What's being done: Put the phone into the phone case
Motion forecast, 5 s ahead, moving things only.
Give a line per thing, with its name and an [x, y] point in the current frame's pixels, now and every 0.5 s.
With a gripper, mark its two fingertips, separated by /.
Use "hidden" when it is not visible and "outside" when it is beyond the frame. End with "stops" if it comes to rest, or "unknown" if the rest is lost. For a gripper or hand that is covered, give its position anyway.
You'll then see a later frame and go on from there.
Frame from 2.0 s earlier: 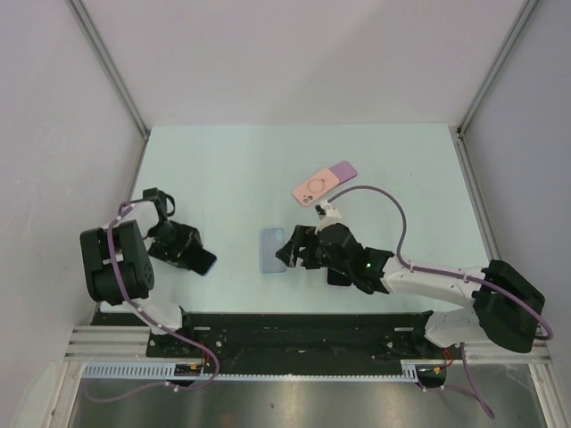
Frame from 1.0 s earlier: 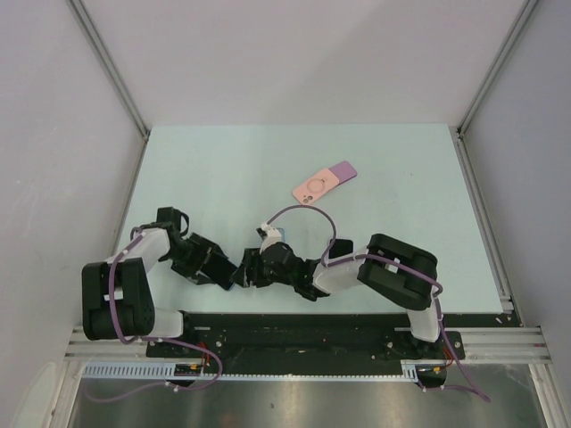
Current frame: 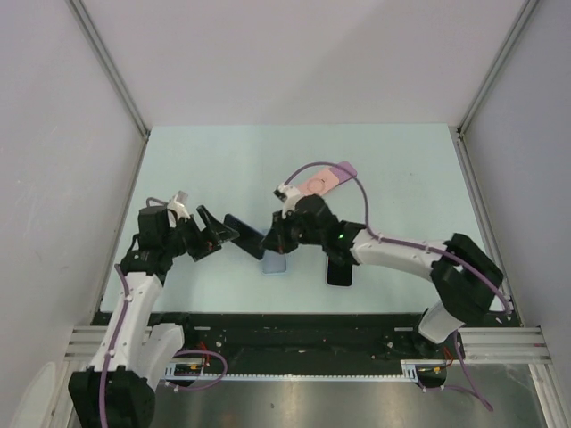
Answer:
black-screen phone with blue edge: [245, 236] [283, 271] [285, 290] [286, 286] [287, 278] [285, 252] [273, 235] [265, 227] [268, 232] [273, 234] [278, 239]
robot's left gripper: [221, 245]/[237, 233] [250, 230]/[262, 239] [281, 259]/[284, 274] [289, 271]/[289, 285] [294, 271]/[294, 271] [288, 239]/[288, 239] [272, 227]/[272, 227] [258, 217]/[258, 217] [260, 228]/[262, 224] [246, 234]/[261, 223] [249, 257]/[251, 255]
robot's right gripper: [262, 244]/[262, 244] [305, 271]/[305, 271] [310, 285]/[310, 285] [309, 284]/[309, 284] [310, 272]/[310, 269] [316, 229]/[326, 226] [294, 221]/[297, 225] [283, 224]/[286, 227] [276, 229]/[276, 229] [282, 224]/[282, 224] [287, 233]/[287, 233]

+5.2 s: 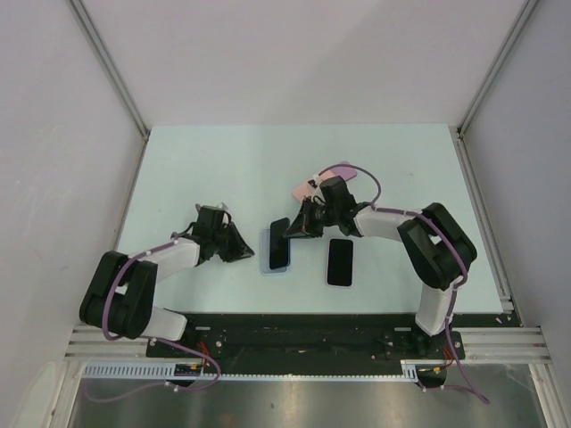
robot's left gripper: [250, 254]/[252, 253] [254, 249]/[256, 248] [256, 249]/[257, 248] [257, 249]/[259, 248] [258, 249]/[260, 248] [253, 260]/[259, 255] [253, 258]/[264, 252] [264, 257]/[273, 253] [267, 263]/[278, 257] [264, 251]/[276, 245] [271, 251]/[276, 248]
robot's right gripper: [286, 235]/[286, 235] [281, 239]/[281, 239] [280, 241]/[280, 241] [280, 242]/[280, 242] [279, 243]/[279, 243] [275, 241]/[282, 244] [281, 241]/[290, 244] [288, 241]/[298, 245] [290, 243]/[305, 248] [287, 244]/[301, 249] [283, 242]/[294, 249]

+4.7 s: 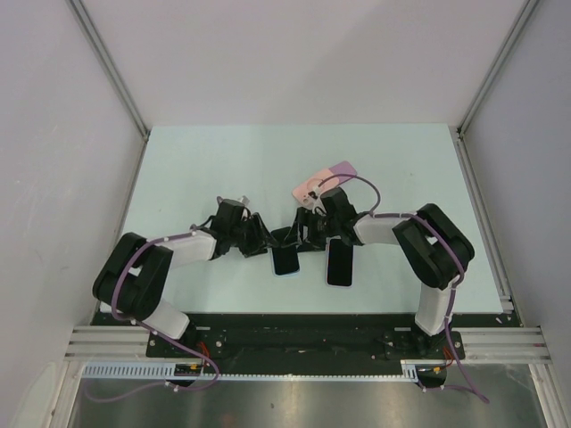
robot's left gripper: [267, 250]/[278, 244] [274, 254]/[278, 252] [275, 255]/[279, 252] [275, 256]/[280, 253] [274, 259]/[282, 253] [266, 249]/[277, 245] [275, 247]/[279, 245] [278, 244]/[280, 243] stops
robot's right gripper: [283, 245]/[297, 250] [283, 240]/[291, 247] [287, 243]/[291, 248] [291, 247]/[291, 247] [292, 250]/[292, 250] [290, 236]/[290, 236] [288, 239]/[288, 239] [287, 237]/[287, 237] [291, 242]/[291, 249] [292, 256]/[293, 263] [291, 260]/[291, 265]

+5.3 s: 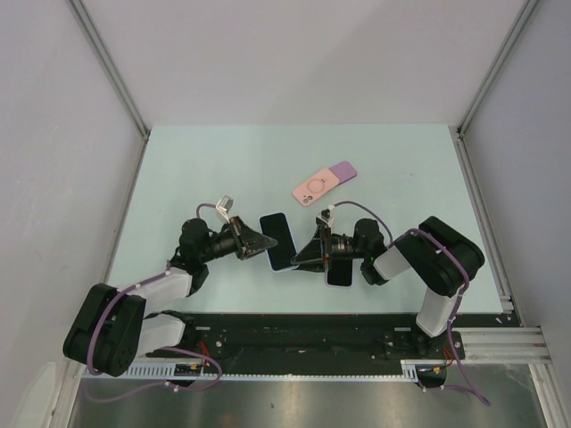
black-screen phone with blue edge: [279, 242] [283, 252] [286, 262] [289, 269] [291, 271] [293, 269] [293, 267] [296, 258] stops
light blue phone case: [279, 242] [283, 252] [286, 262] [289, 269] [291, 271] [293, 269] [293, 267] [296, 258] stops
robot's left gripper: [276, 242]/[276, 241] [274, 244]/[275, 243] [276, 251]/[277, 250] [286, 268]/[287, 268] [289, 270]/[289, 270] [291, 269]/[291, 269] [289, 265]/[293, 265] [286, 278]/[290, 276] [290, 276]/[290, 276] [293, 276]/[293, 276] [296, 284]/[305, 276]
robot's right gripper: [291, 260]/[291, 265] [291, 263]/[292, 263] [299, 249]/[302, 255] [311, 234]/[319, 234] [306, 241]/[311, 241] [304, 240]/[304, 240] [306, 240]/[307, 240] [310, 232]/[310, 232] [312, 224]/[318, 228] [334, 210]/[345, 215] [338, 221]/[351, 229]

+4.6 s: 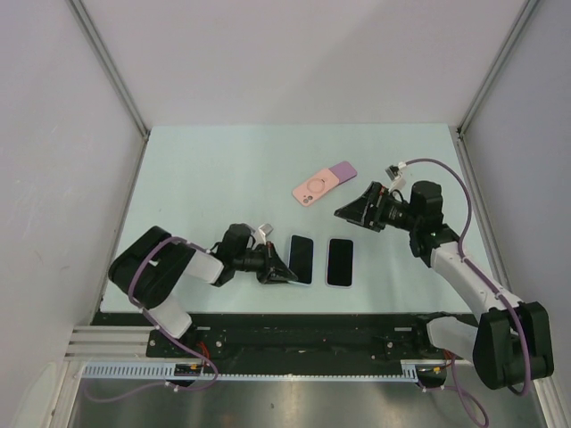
black-screen phone with blue edge: [301, 260] [298, 256] [296, 252] [294, 249] [296, 250] [302, 256] stops
light blue phone case: [301, 260] [298, 256] [296, 252] [294, 249] [296, 250] [302, 256] stops
robot's left gripper: [297, 278]/[297, 278] [294, 281]/[306, 272] [272, 245]/[296, 240] [269, 238]/[273, 237] [271, 247]/[271, 247] [286, 272]/[287, 272] [281, 249]/[300, 249] [292, 166]/[318, 174] [300, 173]/[321, 187] [303, 185]/[321, 201] [303, 187]/[318, 201]
robot's right gripper: [336, 212]/[348, 218] [338, 223]/[352, 230] [343, 227]/[359, 233] [344, 227]/[360, 232] [345, 227]/[360, 232] [345, 227]/[360, 232] [345, 227]/[361, 232] [351, 224]/[368, 229] [350, 221]/[368, 227] [350, 215]/[368, 221] [352, 211]/[371, 216]

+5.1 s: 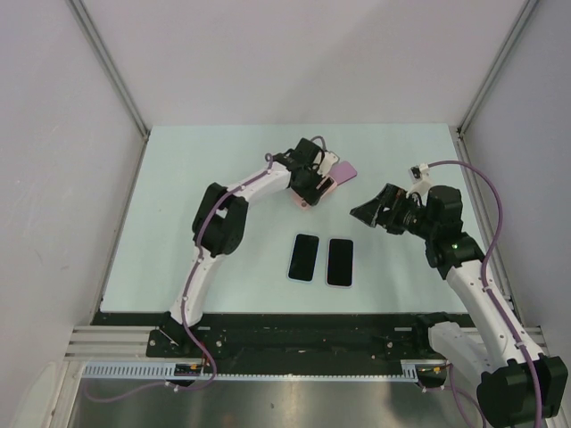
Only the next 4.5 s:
pink phone case: [315, 191] [312, 187] [331, 210] [335, 220] [343, 205] [368, 209] [373, 242] [377, 264] stops
robot's left gripper: [302, 188]/[316, 202] [293, 185]/[309, 201] [311, 208]/[325, 231] [314, 216]/[326, 240] [303, 212]/[320, 241] [265, 201]/[292, 226] [256, 205]/[284, 228] [254, 209]/[282, 231] [251, 198]/[281, 206] [290, 169]/[312, 173]
robot's right gripper: [352, 211]/[371, 216] [359, 198]/[372, 204] [353, 202]/[361, 207] [352, 209]/[352, 209] [358, 196]/[358, 196] [368, 222]/[368, 222] [373, 267]/[373, 267] [378, 287]/[378, 282] [349, 240]/[357, 232] [386, 189]/[394, 192]

